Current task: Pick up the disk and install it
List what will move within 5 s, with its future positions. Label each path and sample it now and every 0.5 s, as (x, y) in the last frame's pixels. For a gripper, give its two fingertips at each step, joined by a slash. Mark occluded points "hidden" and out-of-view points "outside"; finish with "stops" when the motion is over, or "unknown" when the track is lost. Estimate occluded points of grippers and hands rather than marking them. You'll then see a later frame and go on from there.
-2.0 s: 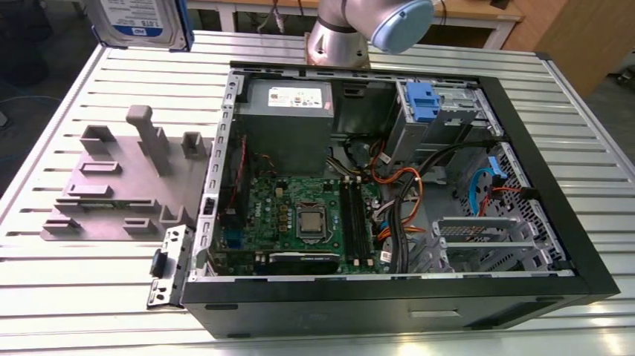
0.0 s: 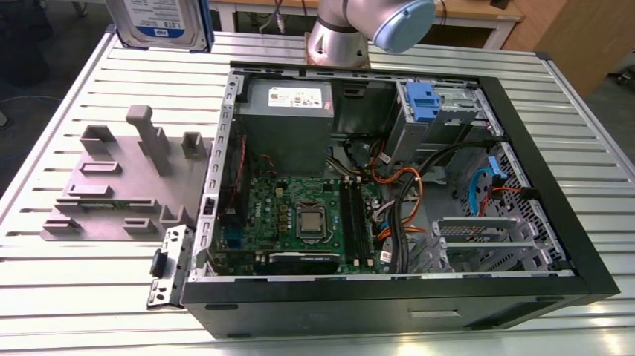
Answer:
hard disk in blue caddy: (155, 5) (161, 5) (167, 5) (173, 6) stops

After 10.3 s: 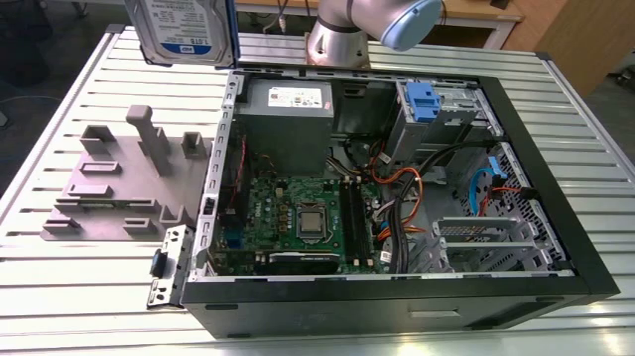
hard disk in blue caddy: (181, 15) (185, 15) (188, 16) (190, 16) (192, 16) (195, 16) (198, 16) (201, 16) stops

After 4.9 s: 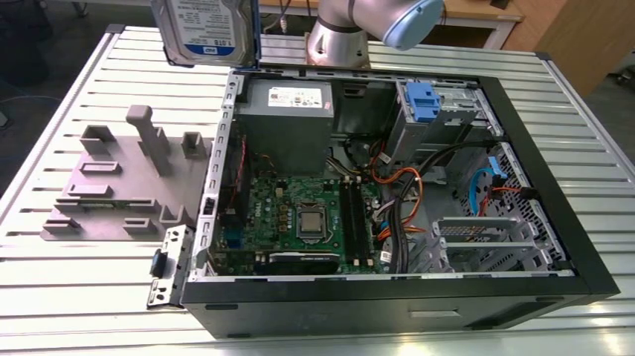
hard disk in blue caddy: (205, 16) (206, 16) (208, 16) (211, 17) (216, 17) (218, 18) (218, 20) (221, 22) (224, 24) (226, 26) (233, 28)

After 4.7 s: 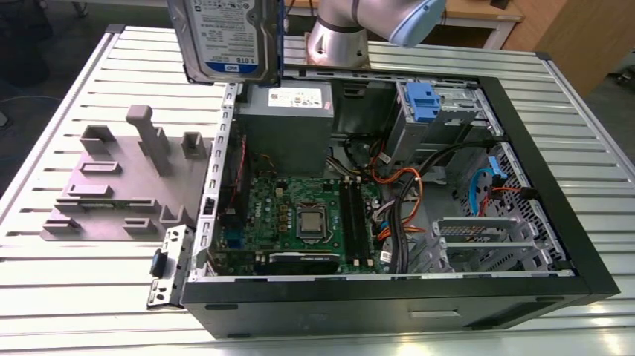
hard disk in blue caddy: (227, 27) (237, 30) (247, 33) (256, 36) (266, 39) (280, 39) (295, 40) (307, 41) (308, 44) (311, 49) (320, 52)
gripper: outside outside outside outside/(205, 1) outside/(227, 3) outside/(247, 4) outside/(264, 6) outside/(270, 8) outside/(271, 13) (274, 3)/(271, 18) (284, 5)/(283, 20)

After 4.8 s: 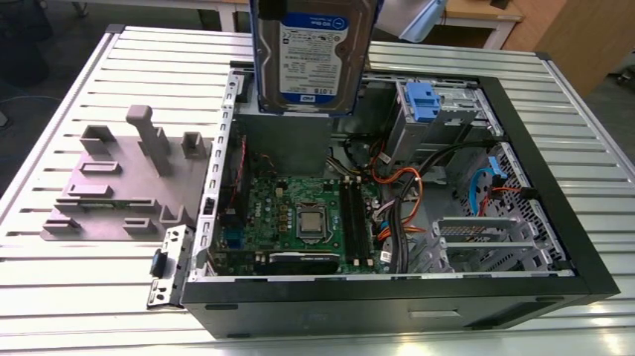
hard disk in blue caddy: (313, 51) (331, 52) (349, 53) (367, 54) (368, 56) (369, 58) (370, 59) stops
gripper: (278, 4)/(276, 20) (298, 7)/(297, 22) (322, 9)/(323, 24) (335, 11)/(337, 26) (337, 11)/(338, 27) (337, 12)/(338, 27) (337, 14)/(338, 30) (338, 17)/(339, 33) stops

